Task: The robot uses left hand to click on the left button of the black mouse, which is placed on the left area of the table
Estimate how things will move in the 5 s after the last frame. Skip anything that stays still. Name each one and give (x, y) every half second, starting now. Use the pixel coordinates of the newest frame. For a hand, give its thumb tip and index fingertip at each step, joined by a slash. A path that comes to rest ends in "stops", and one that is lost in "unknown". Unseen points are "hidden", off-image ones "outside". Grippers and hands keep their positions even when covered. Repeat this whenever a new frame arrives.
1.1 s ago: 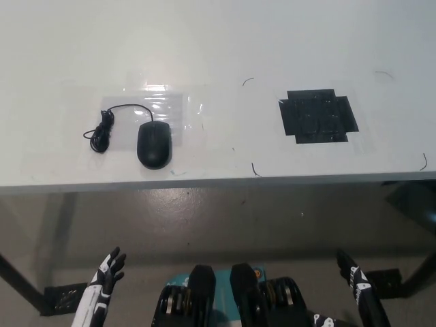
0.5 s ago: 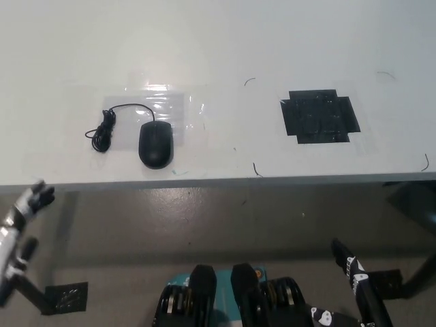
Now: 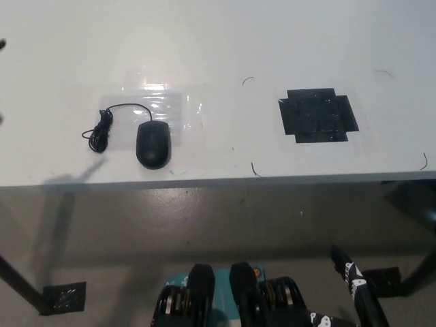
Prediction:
left robot hand: (1, 119)/(4, 42) (94, 44)/(106, 36) (159, 47)/(159, 77) (161, 39)/(153, 76) (161, 58)/(145, 92) (173, 87)/(153, 115) (174, 99)/(154, 129) (172, 93)/(150, 121) (164, 52)/(151, 75) (144, 18)/(153, 35) (150, 158)/(166, 152)
right robot hand: (300, 309)/(334, 247) (299, 314)/(333, 252) (302, 313)/(337, 252) (305, 310)/(340, 249) (306, 305)/(342, 242) (308, 302)/(343, 238) (309, 300)/(343, 236) (308, 301)/(342, 237) (308, 303)/(341, 239) (307, 308)/(342, 243) (306, 314)/(341, 251)

